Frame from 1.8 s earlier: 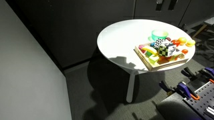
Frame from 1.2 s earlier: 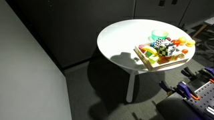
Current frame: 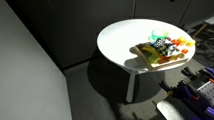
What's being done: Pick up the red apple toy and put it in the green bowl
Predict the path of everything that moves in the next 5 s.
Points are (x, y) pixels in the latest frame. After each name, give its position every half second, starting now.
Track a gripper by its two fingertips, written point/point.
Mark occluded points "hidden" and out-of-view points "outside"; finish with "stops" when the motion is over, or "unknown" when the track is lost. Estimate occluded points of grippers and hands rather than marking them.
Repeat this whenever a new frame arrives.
gripper: (186, 0)/(173, 3) (187, 4)/(174, 7) (186, 6)/(173, 8) (187, 7)/(173, 9) (190, 11)/(176, 13) (188, 18)/(176, 21) (187, 25)/(175, 27) (185, 29)/(175, 32) (185, 30)/(174, 32) (185, 33)/(174, 35) (182, 36)/(172, 38)

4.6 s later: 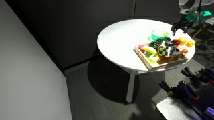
red apple toy: (175, 43) (175, 43) (175, 43) (175, 43) (176, 43) (176, 43) (176, 42) (175, 39) (174, 34) (171, 29) (168, 28)
checkered cube with letter A: (167, 49) (167, 49) (167, 49) (167, 50) (168, 52) (168, 54) (169, 55) stops
gripper: (184, 33)/(174, 35) (182, 36)/(172, 38) (182, 37)/(172, 39) (181, 39)/(172, 41) (180, 41)/(171, 43) (179, 42)/(171, 43) (180, 41)/(172, 42) (180, 37)/(172, 39) (179, 32)/(171, 34) (176, 27)/(168, 29) (172, 26)/(165, 27)

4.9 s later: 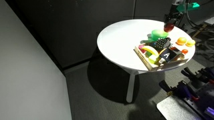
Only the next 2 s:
red apple toy: (169, 27) (165, 30) (162, 32) (158, 33) (154, 34)
green bowl: (159, 35) (159, 35) (158, 35) (156, 34) (155, 34)
gripper: (173, 26)/(165, 27) (170, 28)/(162, 30) (169, 30)/(161, 31) stops

